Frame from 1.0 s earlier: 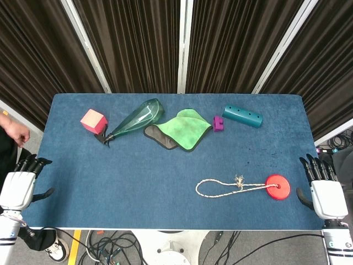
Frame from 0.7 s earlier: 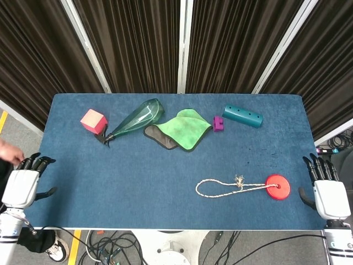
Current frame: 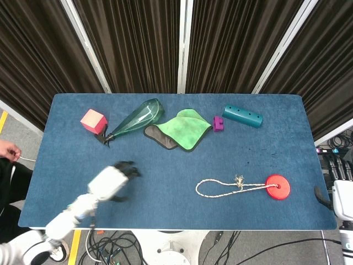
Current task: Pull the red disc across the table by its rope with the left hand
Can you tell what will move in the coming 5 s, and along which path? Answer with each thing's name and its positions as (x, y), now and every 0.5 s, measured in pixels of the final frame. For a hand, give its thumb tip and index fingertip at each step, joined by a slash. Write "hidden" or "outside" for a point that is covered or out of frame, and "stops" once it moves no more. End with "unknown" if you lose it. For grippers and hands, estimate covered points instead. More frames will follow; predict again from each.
red disc: (277, 187) (277, 187) (277, 187) (277, 187) (277, 187) (268, 186) (246, 186) (184, 174) (129, 165) (111, 163) (109, 163)
knotted white rope loop: (233, 187) (233, 187) (233, 187) (233, 187) (233, 187) (223, 185) (204, 181) (144, 163) (89, 159) (72, 158) (79, 163)
left robot hand: (128, 199)/(141, 176) (166, 206)/(184, 188) (179, 205)/(198, 189) (185, 206)/(203, 192) (184, 204)/(200, 191) (177, 198)/(190, 187) (165, 187)/(172, 179) (105, 165)/(112, 156) (48, 165)/(54, 155) (43, 164)/(46, 154) (68, 167)/(70, 157)
right robot hand: (316, 187)/(324, 156) (323, 189)/(334, 158) (325, 189)/(338, 159) (326, 189)/(340, 159) (326, 189)/(339, 159) (323, 188)/(335, 158) (320, 187)/(332, 157) (315, 185)/(325, 155) (310, 184)/(320, 155) (308, 185)/(317, 155) (306, 185)/(315, 155)
human hand: (14, 160)/(18, 157) (15, 146)/(19, 146) (13, 156)/(17, 154) (14, 182)/(17, 178) (18, 160)/(22, 157) (15, 145)/(19, 144) (12, 164)/(16, 161) (9, 167)/(12, 164) (12, 144)/(16, 142) (14, 146)/(18, 144) (14, 165)/(18, 162)

